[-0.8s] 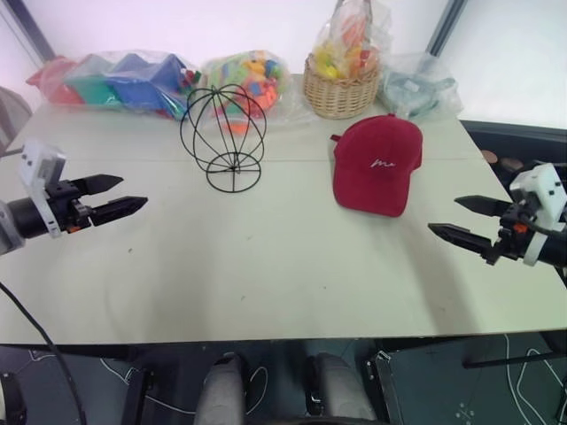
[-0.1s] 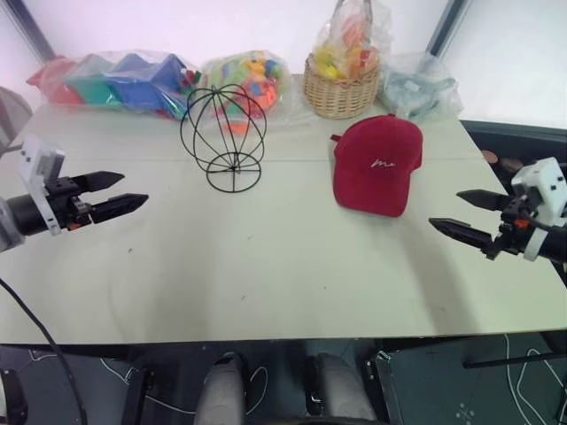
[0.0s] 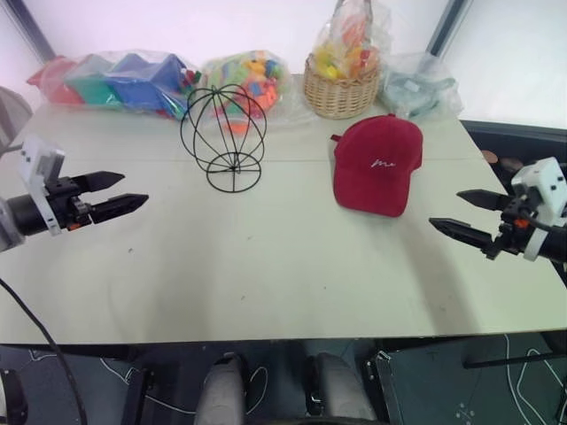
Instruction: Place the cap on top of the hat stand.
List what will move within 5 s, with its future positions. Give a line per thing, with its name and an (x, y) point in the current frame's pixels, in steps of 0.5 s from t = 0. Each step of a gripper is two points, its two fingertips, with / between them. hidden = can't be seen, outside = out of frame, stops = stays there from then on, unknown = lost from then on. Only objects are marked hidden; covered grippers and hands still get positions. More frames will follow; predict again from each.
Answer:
red baseball cap: (377, 164) (377, 164) (377, 164) (377, 164) (375, 163) (368, 161) (363, 160) (363, 151) (340, 59) (272, 16) (234, 52)
left gripper: (125, 175)/(149, 196) (125, 171)/(149, 192) (149, 176)/(167, 201) (173, 181)/(185, 209) (190, 181)/(199, 211) (198, 178)/(208, 209) (202, 178)/(213, 209) (189, 171)/(201, 202) (131, 131)/(147, 159) (90, 108)/(108, 133) (90, 111)/(108, 135)
right gripper: (455, 194)/(429, 220) (457, 192)/(430, 219) (437, 191)/(414, 223) (417, 191)/(398, 227) (394, 192)/(382, 229) (371, 183)/(364, 217) (357, 182)/(354, 202) (355, 177)/(356, 185) (338, 75)/(340, 83) (271, 30)/(274, 39) (227, 77)/(230, 84)

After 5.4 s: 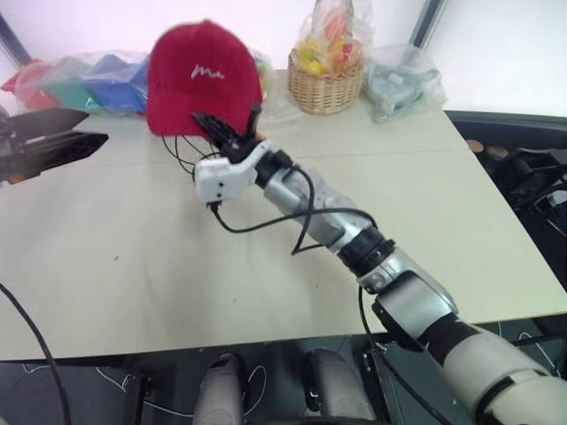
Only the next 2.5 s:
red baseball cap: (203, 81) (206, 113) (202, 133) (203, 142) stops
left gripper: (89, 114)/(109, 136) (94, 114)/(114, 136) (99, 114)/(119, 135) (102, 115)/(122, 136) (103, 116)/(122, 137) (107, 128)/(124, 149)
right gripper: (191, 114)/(194, 120) (196, 149)/(199, 155) (196, 172)/(198, 178) (198, 178)/(200, 195) (202, 174)/(204, 206) (221, 179)/(221, 215)

